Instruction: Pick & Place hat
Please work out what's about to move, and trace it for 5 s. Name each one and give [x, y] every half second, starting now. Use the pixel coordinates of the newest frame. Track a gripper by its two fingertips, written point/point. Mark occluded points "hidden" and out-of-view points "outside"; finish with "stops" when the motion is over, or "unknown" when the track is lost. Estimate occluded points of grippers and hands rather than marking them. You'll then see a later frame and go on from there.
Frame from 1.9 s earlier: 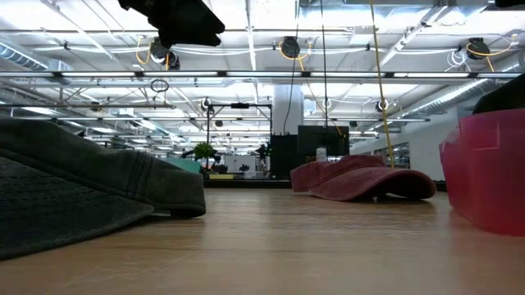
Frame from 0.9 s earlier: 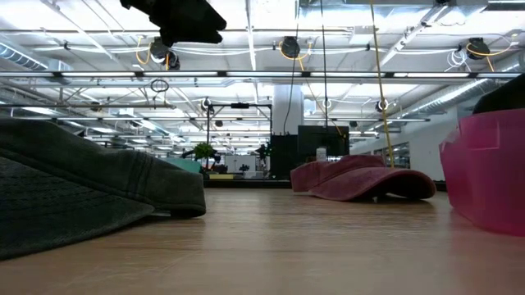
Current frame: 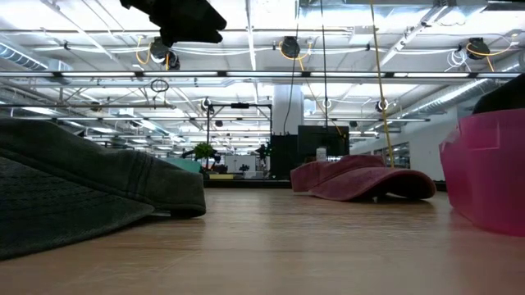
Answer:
pink plastic bin: [489, 172] [494, 172] [494, 172] [499, 171] [504, 171] [506, 170] [503, 169] [487, 172] [479, 174] stops
black visor hat: [504, 115] [505, 116] [508, 116] hidden hidden hidden hidden [518, 123] stops

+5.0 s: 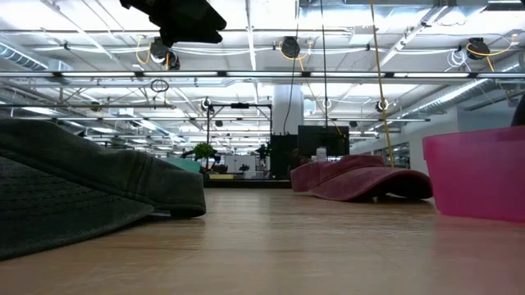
robot's left gripper: [224, 39]/[227, 28] [224, 39]/[227, 28] [224, 39]/[227, 28] [224, 39]/[227, 28] [224, 39]/[227, 28] [224, 39]/[227, 28] [224, 40]/[226, 29] [210, 44]/[205, 26] [167, 15]/outside [85, 58]/[34, 5] [36, 157]/outside
robot's right gripper: outside outside outside outside outside [426, 53]/[425, 55] [411, 110]/[411, 112] [354, 84]/[353, 85] [376, 114]/[370, 116] [375, 81]/[369, 84] [384, 72]/[378, 76]

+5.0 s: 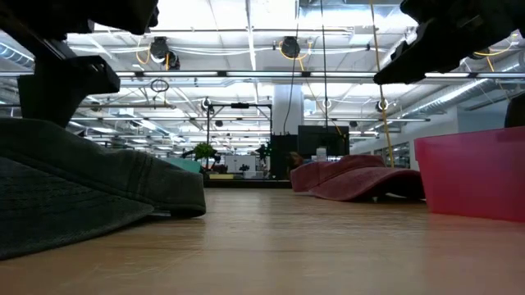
dark green visor hat: [86, 185] [86, 185] [131, 157] [310, 15] [427, 21] [471, 31] [486, 72] [488, 75] [469, 86] [471, 92] [474, 97]
robot's left gripper: [36, 157]/outside [26, 160]/outside [60, 137]/[52, 136] outside outside outside [490, 5]/[491, 7] [503, 8]/[503, 9] [498, 14]/[501, 17] [489, 15]/[497, 25] [389, 30]/[393, 34]
robot's right gripper: [384, 72]/[378, 76] [388, 64]/[382, 69] [392, 54]/[386, 61] [397, 28]/[393, 35] [410, 60]/[407, 67] [416, 74]/[413, 79] [415, 69]/[413, 74] [414, 69]/[412, 74] [411, 64]/[410, 70] [407, 65]/[406, 71] outside/[392, 6]

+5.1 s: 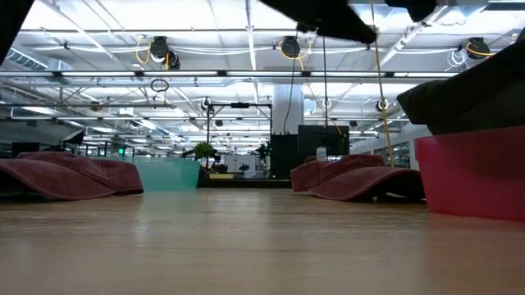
dark green visor hat: [474, 98] [474, 98] [474, 98] [478, 104] [490, 123] [496, 125] [497, 125] [497, 125] hidden hidden hidden
pink plastic bin: [475, 174] [475, 174] [475, 174] [475, 174] [477, 175] [481, 175] [481, 175] [481, 175] [482, 175] [484, 175] [486, 175]
robot's left gripper: [370, 38]/[373, 39] [295, 31]/[297, 25] [268, 11]/[268, 3] [267, 13]/[268, 5] [266, 22]/[267, 15] [262, 31]/[265, 26] [261, 28]/[262, 23] stops
robot's right gripper: outside outside [500, 24]/[480, 38] outside/[509, 57] outside outside [508, 57]/[504, 62] [523, 76]/[517, 85] outside outside outside

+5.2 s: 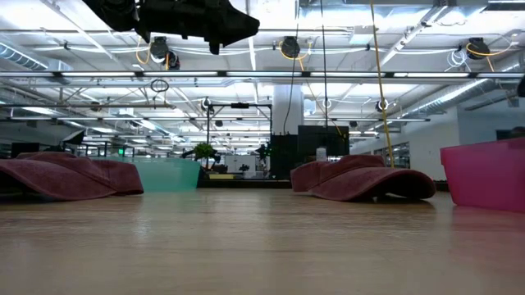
dark green visor hat: hidden hidden hidden hidden hidden hidden [519, 116] [522, 111] [523, 102] stops
pink plastic bin: [487, 175] [487, 175] [487, 175] [488, 173] [494, 173] [498, 172] [485, 173] [482, 175] stops
robot's right gripper: outside outside outside outside outside outside outside outside outside outside [484, 25]/[491, 36]

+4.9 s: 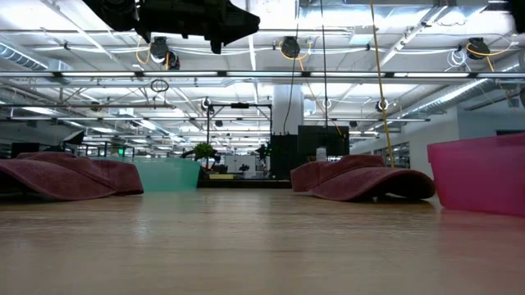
dark green visor hat: [523, 102] [522, 103] [514, 108] [506, 111] [505, 110] hidden hidden hidden hidden hidden hidden
pink plastic bin: [482, 175] [480, 175] [474, 174] [468, 174] [468, 174] [476, 174] [498, 171] [514, 162] [519, 155] stops
robot's left gripper: [260, 27]/[261, 21] [258, 35]/[260, 30] [255, 40]/[256, 35] stops
robot's right gripper: outside [443, 115]/[450, 119] [432, 142]/[440, 148] [416, 127]/[422, 135] [412, 133]/[417, 141] [455, 167]/[452, 178] outside outside outside outside outside/[477, 8]

